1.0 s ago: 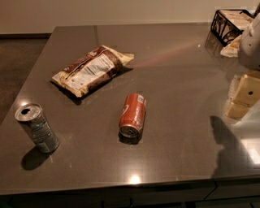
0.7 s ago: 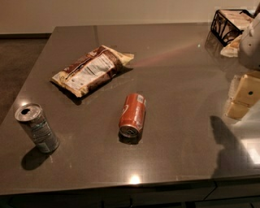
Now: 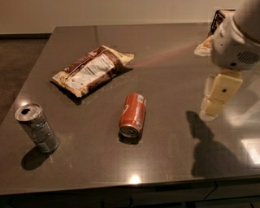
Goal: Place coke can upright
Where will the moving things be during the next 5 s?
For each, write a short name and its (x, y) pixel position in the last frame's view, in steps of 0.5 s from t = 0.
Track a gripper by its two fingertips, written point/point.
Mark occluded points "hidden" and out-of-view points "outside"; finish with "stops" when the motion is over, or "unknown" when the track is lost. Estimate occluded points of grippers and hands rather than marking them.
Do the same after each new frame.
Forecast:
red coke can: (133, 115) (133, 115) (133, 115) (133, 115) (133, 115) (133, 115) (133, 115) (133, 115) (133, 115) (131, 114) (133, 108)
robot gripper: (195, 53)/(205, 119) (170, 48)/(184, 113) (147, 52)/(172, 115) (127, 61)/(166, 118) (113, 72)/(165, 121) (105, 87)/(165, 127) (100, 99)/(163, 132) (98, 104)/(162, 133) (102, 113)/(153, 133) (110, 117)/(142, 131) (115, 111)/(139, 125)

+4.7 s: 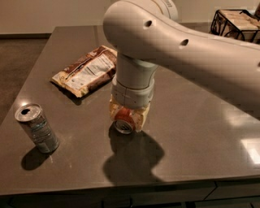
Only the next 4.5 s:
red coke can: (130, 113) (134, 106) (137, 99) (136, 94) (130, 92) (127, 92) (125, 93) (125, 95) (125, 97) (125, 98)
robot gripper: (113, 118)/(138, 130) (117, 107)/(139, 123) (119, 94)/(138, 113) (120, 82)/(133, 105) (118, 76)/(123, 100) (119, 75)/(120, 98) (119, 75)/(119, 97) (121, 77)/(120, 99) (121, 79)/(120, 100) (121, 80)/(121, 101)

